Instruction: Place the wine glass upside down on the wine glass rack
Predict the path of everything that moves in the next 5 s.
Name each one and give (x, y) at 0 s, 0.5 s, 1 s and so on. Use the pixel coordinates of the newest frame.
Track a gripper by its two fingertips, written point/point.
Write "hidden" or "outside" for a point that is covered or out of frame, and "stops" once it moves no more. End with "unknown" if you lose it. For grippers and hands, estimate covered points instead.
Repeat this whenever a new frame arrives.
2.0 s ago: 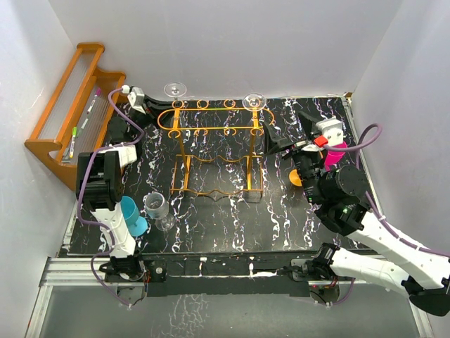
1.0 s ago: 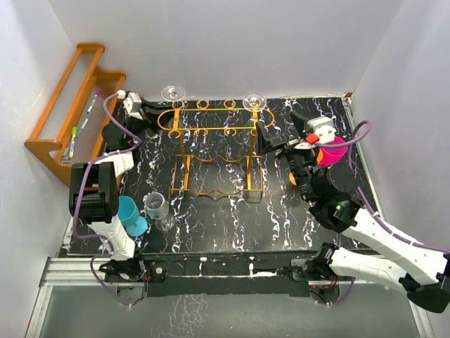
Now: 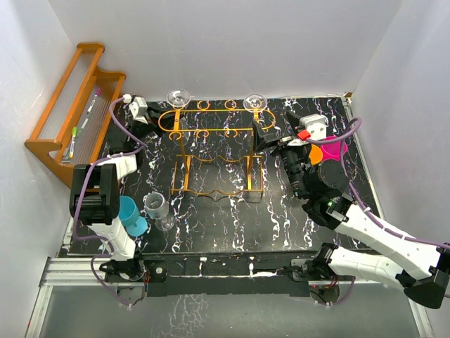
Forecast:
robot's left gripper: (183, 112)/(184, 113) (182, 116)/(183, 118) (180, 117)/(185, 125) (174, 111)/(187, 132) (163, 109)/(178, 130) (137, 105)/(157, 117) (109, 110)/(136, 113) (102, 167)/(127, 172) (108, 195)/(119, 199) (117, 197)/(128, 200) (119, 192)/(129, 196)
robot's right gripper: (253, 119)/(286, 111) (253, 118)/(286, 110) (252, 117)/(284, 110) (251, 117)/(283, 109) (251, 117)/(283, 110) (246, 119)/(278, 109) (263, 124)/(295, 121) (257, 167)/(284, 160) (245, 180)/(269, 170) stops

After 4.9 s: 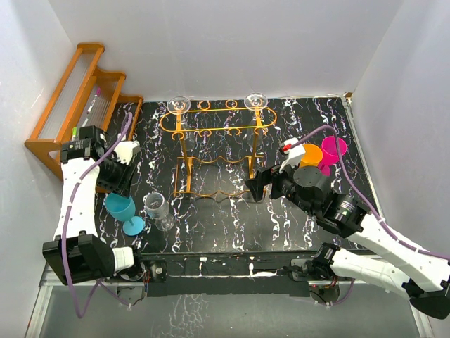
blue wine glass: (124, 212) (122, 217) (122, 217) (123, 218) (125, 202) (97, 120) (96, 37) (152, 51) (178, 73) (190, 81) (198, 84)
robot's left gripper: (119, 193)/(128, 196) (115, 192)/(128, 197) (110, 191)/(122, 197) (115, 198)/(124, 204) (115, 191)/(115, 192) (79, 109)/(80, 110) (77, 38)/(79, 39) (133, 69)/(134, 69) (158, 93)/(159, 93) (170, 99)/(171, 99) (178, 100)/(180, 101)
robot's right gripper: (246, 181)/(269, 171) (245, 181)/(268, 172) (245, 182)/(268, 173) (245, 183)/(268, 175) (244, 180)/(268, 172) (278, 149)/(301, 144) (235, 107)/(254, 100) (204, 89)/(217, 71) (209, 71)/(213, 57) (213, 65)/(214, 54) (212, 65)/(212, 58)

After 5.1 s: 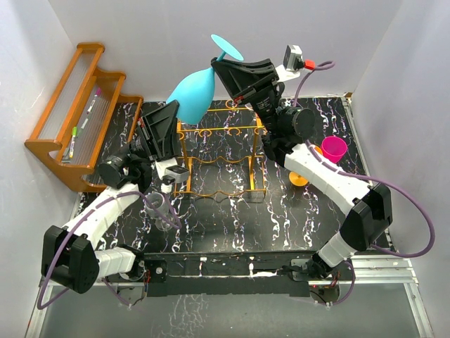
blue wine glass: (199, 84) (200, 84) (210, 80) (227, 71) (268, 120) (269, 156) (265, 158) (261, 154) (258, 150) stops
robot's left gripper: (178, 102)/(180, 102) (180, 101)/(182, 101) (180, 100)/(185, 100) (176, 99)/(194, 102) (160, 77)/(181, 91) (85, 9)/(131, 29) (103, 86)/(138, 100) (95, 113)/(129, 125) (114, 151)/(140, 164) (127, 171)/(147, 181) (144, 189)/(154, 195)
robot's right gripper: (213, 61)/(213, 60) (213, 65)/(213, 63) (213, 65)/(213, 64) (239, 53)/(240, 52) (271, 105)/(273, 103) (269, 141)/(270, 139) (261, 145)/(263, 144) (258, 140)/(260, 139) (256, 145)/(267, 140) (259, 159)/(279, 147) (278, 153)/(301, 140)

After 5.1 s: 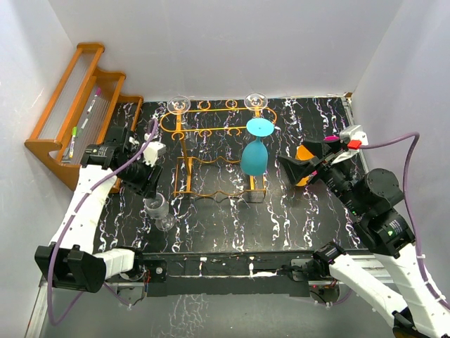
wide clear wine glass: (159, 210) (159, 208) (153, 191) (129, 116) (124, 62) (105, 47) (133, 57) (143, 65) (149, 71) (150, 73) (166, 65)
robot's left gripper: (144, 191)/(155, 197) (147, 194)/(151, 196) (144, 187)/(145, 188) (99, 108)/(101, 110) (108, 69)/(110, 70) (79, 68)/(82, 68) (105, 75)/(108, 75) (119, 80)/(121, 81) (123, 84)/(125, 85) (122, 86)/(124, 87) (117, 81)/(136, 89)
robot's right gripper: (278, 154)/(300, 141) (280, 153)/(303, 139) (287, 147)/(312, 134) (296, 112)/(322, 100) (233, 88)/(243, 79) (203, 64)/(203, 56) (163, 57)/(164, 49) (162, 55)/(161, 48) (160, 58)/(157, 53) (155, 58)/(154, 57) (160, 53)/(160, 53)

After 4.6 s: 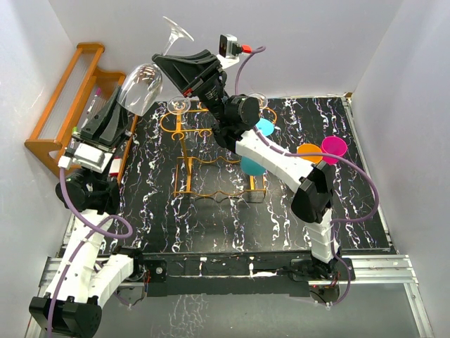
wide clear wine glass: (150, 73) (172, 62) (211, 100) (237, 154) (241, 162) (239, 160) (236, 157) (235, 155) (235, 151) stops
robot's left gripper: (122, 86)/(124, 87) (113, 78)/(141, 90) (107, 79)/(142, 85) (96, 102)/(131, 105) (98, 141)/(129, 141) (95, 149)/(124, 145) (100, 148)/(128, 144) (101, 148)/(129, 145) (101, 149)/(129, 146) (70, 148)/(101, 143) (73, 143)/(105, 137)
robot's right gripper: (155, 58)/(154, 57) (168, 46)/(168, 45) (208, 84)/(210, 83) (237, 148)/(239, 147) (239, 151)/(241, 150) (233, 150)/(235, 149) (232, 146)/(234, 145) (228, 146)/(239, 142) (228, 163)/(244, 152) (270, 161)/(295, 157) (314, 146)/(333, 154)

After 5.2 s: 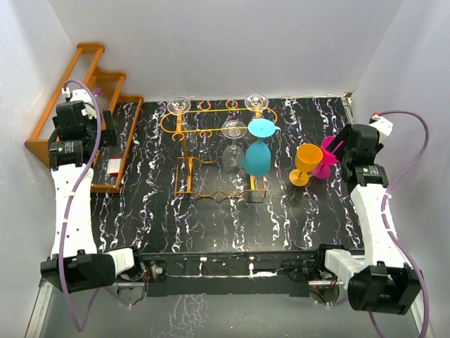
pink wine glass: (330, 155) (330, 155) (329, 156) (327, 158) (340, 124) (338, 76) (351, 26) (311, 11) (231, 27) (218, 28) (197, 39)
robot's left gripper: (76, 142)/(107, 137) (91, 142)/(120, 139) (104, 144)/(131, 141) (105, 144)/(132, 142) (101, 138)/(130, 137) (96, 63)/(126, 62) (189, 59)/(193, 47) (219, 48)/(220, 60) (202, 25)/(205, 50) (189, 18)/(194, 43) (176, 14)/(178, 24)
robot's right gripper: (334, 143)/(350, 154) (330, 139)/(347, 148) (322, 133)/(336, 140) (321, 135)/(331, 140) (338, 123)/(339, 123) (355, 67)/(356, 68) (371, 48)/(371, 48) (325, 32)/(325, 31) (260, 40)/(260, 40) (247, 43)/(247, 42) (227, 54)/(226, 54)

